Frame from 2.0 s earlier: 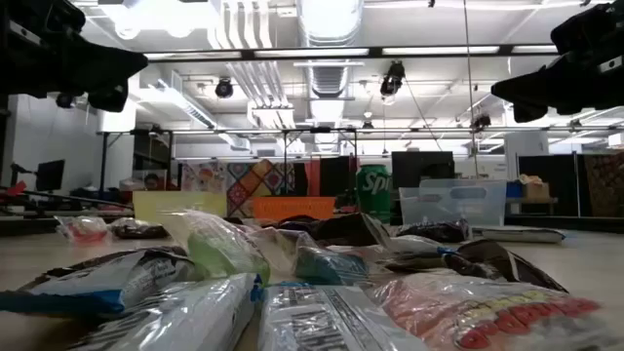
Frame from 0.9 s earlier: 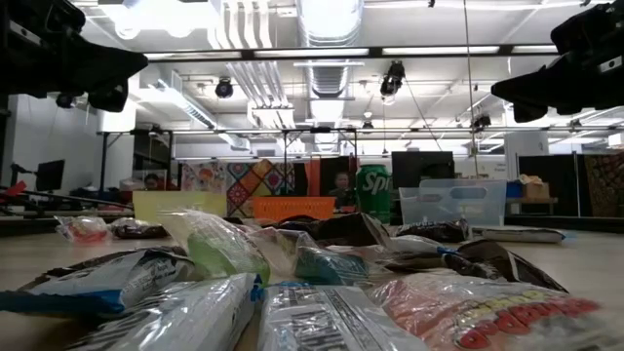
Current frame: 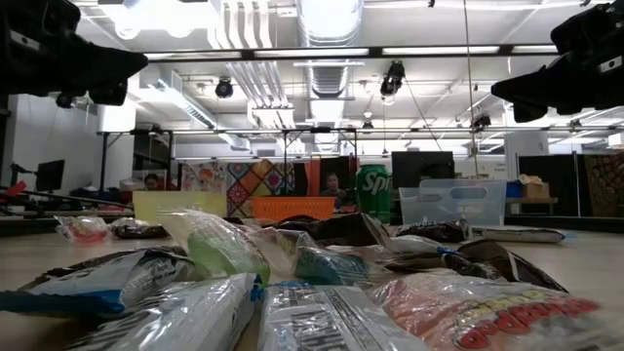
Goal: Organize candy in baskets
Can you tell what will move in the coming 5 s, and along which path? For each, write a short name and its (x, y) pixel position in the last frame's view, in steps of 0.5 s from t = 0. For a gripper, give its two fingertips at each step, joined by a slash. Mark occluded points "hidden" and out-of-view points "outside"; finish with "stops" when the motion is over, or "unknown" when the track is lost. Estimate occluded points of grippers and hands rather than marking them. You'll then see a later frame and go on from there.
red candy in clear wrapper: (86, 233) (86, 233) (86, 233) (86, 233) (86, 233) (86, 233) (86, 233) (87, 233) (109, 212) (163, 156) (192, 136)
robot's left gripper: (144, 61)/(144, 61) (138, 6)/(138, 6) (151, 10)/(151, 10) (183, 84)/(183, 84) (86, 157)/(86, 157) (30, 190)/(31, 190) (73, 200)/(81, 204) (86, 221)/(95, 229) (88, 236)/(92, 240) (130, 188)/(130, 188) (202, 119)/(202, 119)
robot's right gripper: (496, 107)/(495, 108) (490, 106)/(490, 108) (489, 102)/(489, 104) (484, 120)/(484, 121) (481, 112)/(480, 113) (485, 119)/(485, 120) (474, 128)/(474, 129) (464, 130)/(464, 131) stops

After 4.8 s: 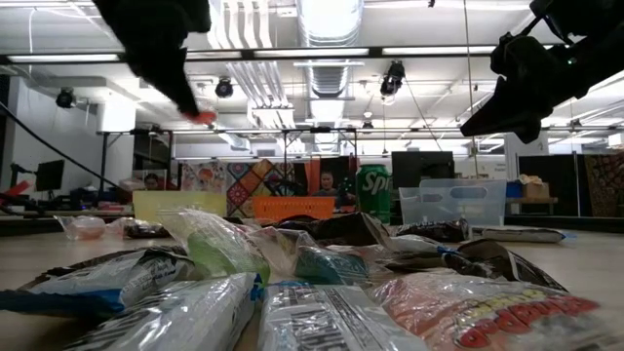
red candy in clear wrapper: (201, 116) (177, 166) (187, 194) hidden hidden hidden hidden hidden hidden hidden hidden
dark brown wrapped chocolate: (434, 231) (434, 231) (434, 231) (434, 231) (434, 231) (434, 231) (434, 231) (434, 231) (431, 215) (422, 175) (414, 136)
robot's left gripper: (197, 113)/(197, 113) (177, 165)/(177, 165) (185, 188)/(189, 190) (204, 173)/(209, 173) (251, 100)/(251, 95) (246, 77)/(243, 70) (217, 86)/(214, 79) (213, 88)/(210, 81) (218, 101)/(215, 94) (221, 113)/(219, 106) (236, 120)/(234, 114)
robot's right gripper: (464, 133)/(464, 133) (463, 139)/(463, 140) (457, 147)/(458, 149) (437, 90)/(437, 94) (427, 77)/(426, 82) (409, 120)/(409, 123) (411, 149)/(411, 150) (431, 208)/(428, 205) (435, 248)/(431, 243) (420, 223)/(420, 223) (398, 126)/(398, 126)

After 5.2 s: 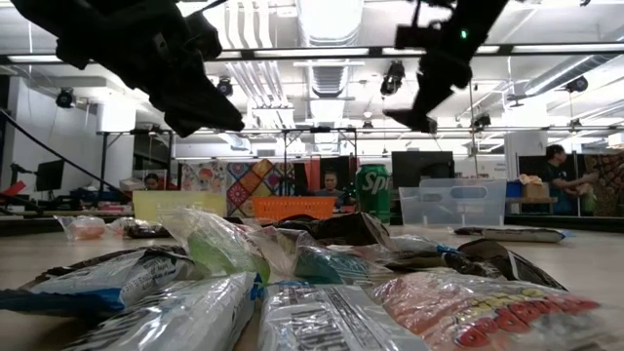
dark brown wrapped chocolate: (410, 120) (436, 177) (439, 214) stops
flat white candy packet: hidden hidden hidden hidden hidden hidden hidden (276, 148) (284, 167) (290, 194) hidden
robot's left gripper: (242, 126)/(240, 120) (254, 150)/(254, 143) (269, 185)/(273, 182) (274, 214)/(281, 215) (277, 233)/(283, 235) (276, 236)/(276, 236) (277, 168)/(277, 168) (267, 138)/(267, 138) (281, 160)/(281, 160) (282, 188)/(282, 188) (281, 187)/(281, 189)
robot's right gripper: (413, 124)/(413, 124) (434, 159)/(436, 156) (418, 154)/(421, 154) (413, 151)/(416, 151) (412, 149)/(414, 150) (403, 141)/(404, 142) (400, 136)/(401, 137) (399, 133)/(400, 134) (400, 135)/(401, 135) stops

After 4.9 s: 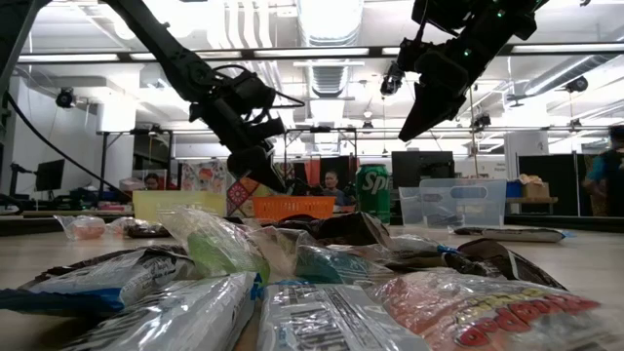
dark brown wrapped chocolate: (150, 230) (150, 230) (150, 230) (150, 230) (150, 230) (150, 230) (152, 229) (175, 207) (253, 104) (315, 56) (340, 58)
robot's left gripper: (282, 187)/(282, 188) (278, 177)/(279, 178) (273, 139)/(273, 137) (196, 159)/(195, 155) (172, 197)/(171, 201) (172, 222)/(171, 227) (168, 231)/(168, 235) (185, 216)/(185, 216) (284, 55)/(284, 55) (323, 39)/(323, 39) (353, 45)/(353, 45)
robot's right gripper: (402, 138)/(403, 139) (402, 138)/(403, 139) (402, 137)/(403, 138) (403, 134)/(403, 135) (398, 130)/(399, 132) (398, 130)/(399, 132) (398, 130)/(399, 132) (399, 131)/(399, 132) (371, 103)/(371, 105) (336, 59)/(337, 69) (330, 63)/(331, 74)

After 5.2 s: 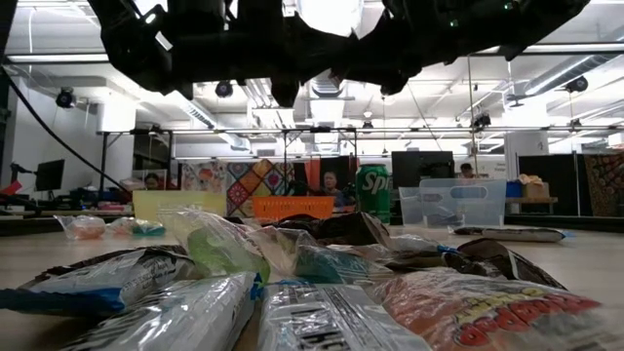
dark brown wrapped chocolate: (344, 59) (351, 65) (416, 138) (434, 177) (435, 210) stops
green candy in clear wrapper: (219, 250) (219, 250) (219, 250) (219, 250) (219, 250) (219, 250) (219, 250) (219, 250) (219, 250) (223, 250) (228, 241)
robot's left gripper: (353, 45)/(353, 45) (349, 55)/(350, 46) (284, 108)/(281, 98) (265, 141)/(257, 130) (253, 143)/(241, 127) (247, 109)/(212, 75) (262, 154)/(226, 125) (235, 227)/(189, 203) (228, 239)/(182, 215) (221, 234)/(189, 217) (205, 228)/(202, 226)
robot's right gripper: (330, 65)/(331, 72) (338, 79)/(338, 80) (413, 137)/(413, 137) (431, 162)/(438, 161) (423, 160)/(437, 158) (420, 160)/(434, 159) stops

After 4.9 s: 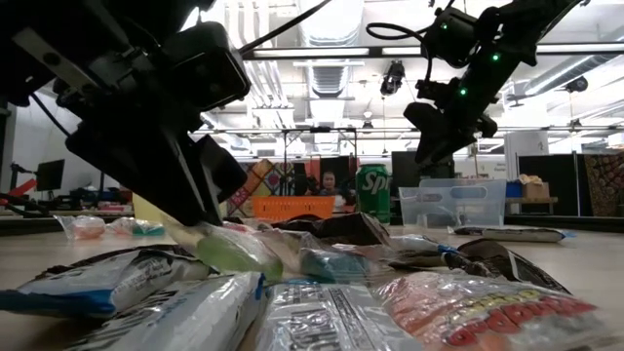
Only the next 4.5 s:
green candy in clear wrapper: (229, 250) (225, 205) (207, 159) (182, 146) (177, 178) hidden hidden hidden hidden hidden
robot's left gripper: (208, 229)/(198, 223) (206, 170)/(206, 170) (206, 129)/(206, 129) (170, 128)/(170, 128) (186, 167)/(186, 167) (193, 173)/(193, 173) (236, 112)/(236, 112) (250, 91)/(250, 91) (259, 108)/(259, 108) (273, 112)/(273, 112)
robot's right gripper: (419, 161)/(432, 160) (419, 161)/(432, 160) (418, 160)/(432, 160) (418, 160)/(431, 159) (418, 160)/(431, 159) (414, 162)/(428, 163) (412, 157)/(419, 167) (484, 181)/(493, 190) (530, 233)/(536, 231) (536, 250)/(538, 248)

